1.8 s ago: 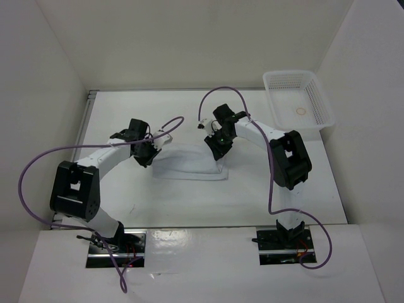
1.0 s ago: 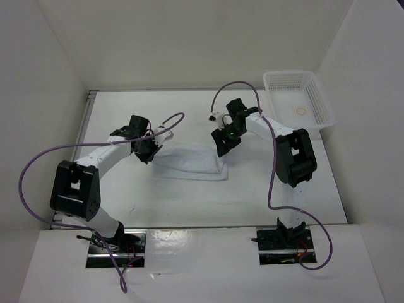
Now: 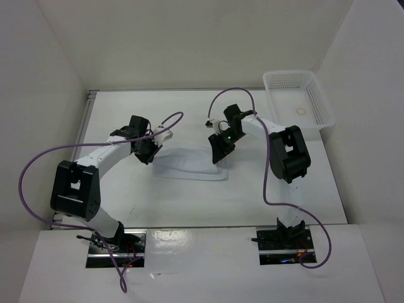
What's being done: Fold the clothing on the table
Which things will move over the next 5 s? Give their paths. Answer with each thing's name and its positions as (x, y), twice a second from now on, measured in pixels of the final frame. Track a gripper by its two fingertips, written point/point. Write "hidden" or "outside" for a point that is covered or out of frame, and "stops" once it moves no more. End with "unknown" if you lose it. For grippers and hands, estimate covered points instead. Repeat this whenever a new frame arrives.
white cloth garment: (191, 163) (191, 163) (191, 163) (192, 158) (193, 152) (194, 149) (195, 151) (197, 153) (196, 157) (194, 161) (192, 163)
robot's left gripper: (152, 161)/(152, 161) (152, 161)/(152, 161) (154, 163)/(154, 163) (156, 146)/(156, 146) (159, 133)/(159, 133) (163, 131)/(163, 131) (163, 126)/(163, 126) (162, 131)/(162, 131) (162, 142)/(162, 142) (163, 147)/(163, 147) (158, 150)/(162, 154)
robot's right gripper: (213, 163)/(218, 159) (212, 161)/(215, 159) (213, 160)/(213, 160) (215, 148)/(215, 148) (219, 126)/(219, 126) (225, 117)/(225, 117) (225, 120)/(225, 120) (229, 126)/(229, 126) (225, 139)/(225, 139) (223, 153)/(226, 147) (222, 163)/(225, 156)

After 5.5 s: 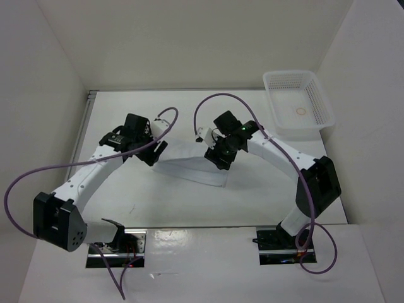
white cloth garment: (192, 163) (191, 162) (191, 162) (191, 162) (191, 157) (190, 151) stops
robot's left gripper: (145, 149)/(157, 159) (114, 145)/(136, 152) (115, 148)/(136, 154) (116, 149)/(137, 155) (117, 149)/(138, 155) (117, 149)/(138, 155) (132, 154)/(150, 160) (144, 143)/(160, 151) (145, 148)/(158, 155) (151, 145)/(159, 148) (148, 146)/(155, 150)
robot's right gripper: (219, 168)/(223, 157) (210, 166)/(215, 154) (213, 169)/(222, 159) (220, 186)/(229, 176) (224, 179)/(233, 169) (230, 153)/(240, 143) (226, 141)/(237, 130) (231, 142)/(244, 132) (231, 145)/(243, 135) stops

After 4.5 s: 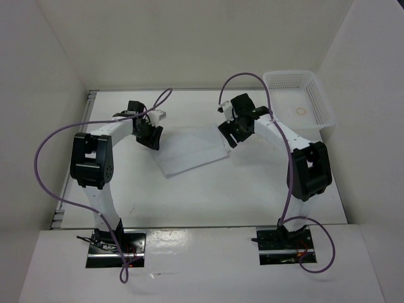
robot's right gripper: (231, 145)/(243, 136) (231, 147)/(243, 138) (231, 147)/(242, 138) (229, 136)/(238, 132) (222, 140)/(230, 137) (221, 140)/(228, 137) (219, 142)/(224, 140) (219, 142)/(222, 140) (221, 142)/(221, 142) (221, 141)/(221, 141) (217, 136)/(217, 136)

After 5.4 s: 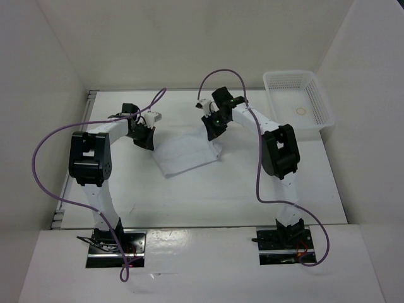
white cloth garment: (186, 152) (181, 154) (178, 155) (176, 157) (176, 158) (175, 159) (175, 159) (175, 160) (173, 160) (149, 151) (149, 151)
robot's left gripper: (153, 149)/(153, 149) (154, 149)/(154, 149) (154, 150)/(154, 150) (154, 150)/(154, 150) (154, 150)/(154, 150) (154, 151)/(154, 151) (154, 151)/(154, 151) (154, 151)/(154, 151) (154, 151)/(154, 151) (109, 121)/(126, 126) (119, 119)/(136, 124)
robot's right gripper: (209, 140)/(209, 140) (197, 137)/(197, 137) (186, 140)/(186, 140) (178, 143)/(178, 143) (173, 150)/(173, 150) (166, 151)/(166, 151) (163, 156)/(163, 156) (159, 158)/(161, 155) (157, 163)/(162, 154) (178, 163)/(183, 150) (219, 150)/(228, 139)

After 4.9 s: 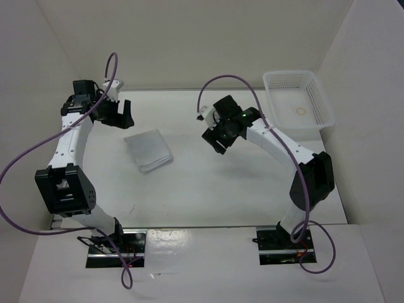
white cloth garment: (149, 151) (149, 151) (149, 151) (149, 151) (175, 159) (186, 164) (190, 167) (194, 170) stops
robot's left gripper: (116, 119)/(134, 124) (141, 137)/(151, 136) (142, 144)/(150, 142) (143, 146)/(149, 141) (170, 151)/(176, 150) (192, 157)/(199, 159) (126, 106)/(143, 111) (85, 155)/(107, 151) (85, 152)/(107, 149) stops
robot's right gripper: (217, 151)/(225, 139) (226, 151)/(235, 140) (226, 154)/(235, 143) (225, 156)/(234, 145) (225, 156)/(234, 146) (233, 154)/(243, 144) (269, 143)/(287, 136) (290, 143)/(313, 144) stops

